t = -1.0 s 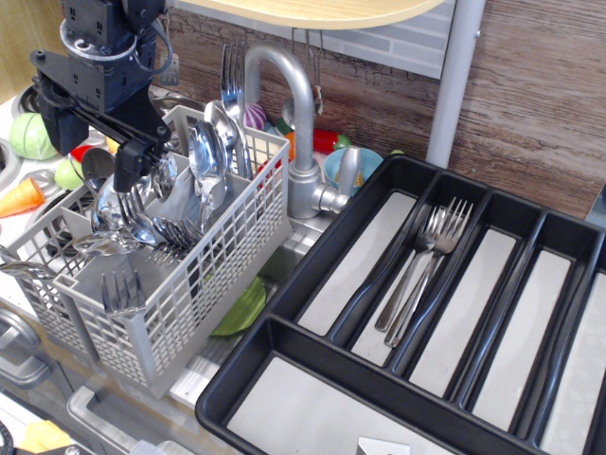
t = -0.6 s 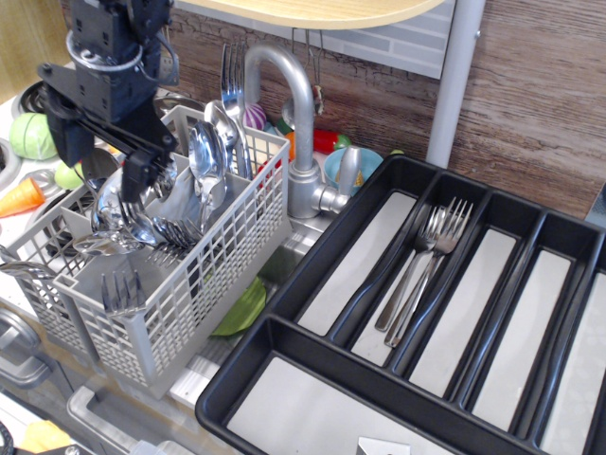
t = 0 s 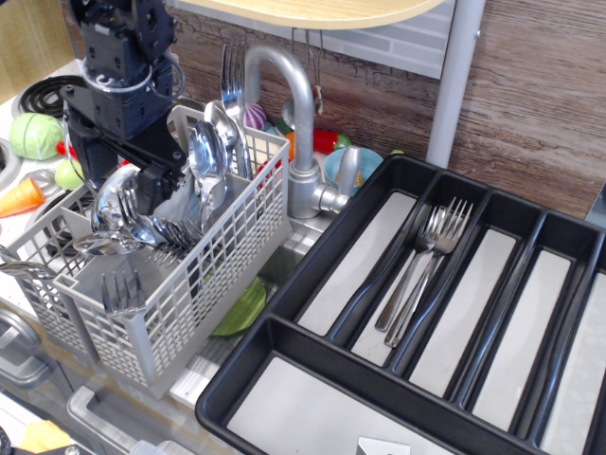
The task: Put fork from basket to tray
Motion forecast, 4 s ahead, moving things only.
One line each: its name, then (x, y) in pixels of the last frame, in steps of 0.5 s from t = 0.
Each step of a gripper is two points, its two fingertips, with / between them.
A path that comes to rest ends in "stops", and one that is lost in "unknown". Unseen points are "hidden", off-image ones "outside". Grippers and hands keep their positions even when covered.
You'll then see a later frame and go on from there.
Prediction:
silver fork: (156, 256) (156, 256) (154, 254) (148, 202) (148, 107) (247, 118) (324, 220) (360, 262) (362, 284)
black robot gripper: (96, 187)/(146, 212) (100, 219)/(121, 230) (104, 224)/(114, 228) (99, 155)/(111, 160) (102, 34)/(116, 39) (216, 43)/(230, 48) (295, 166)/(308, 172) (328, 211)/(340, 215) (329, 235)/(342, 241)

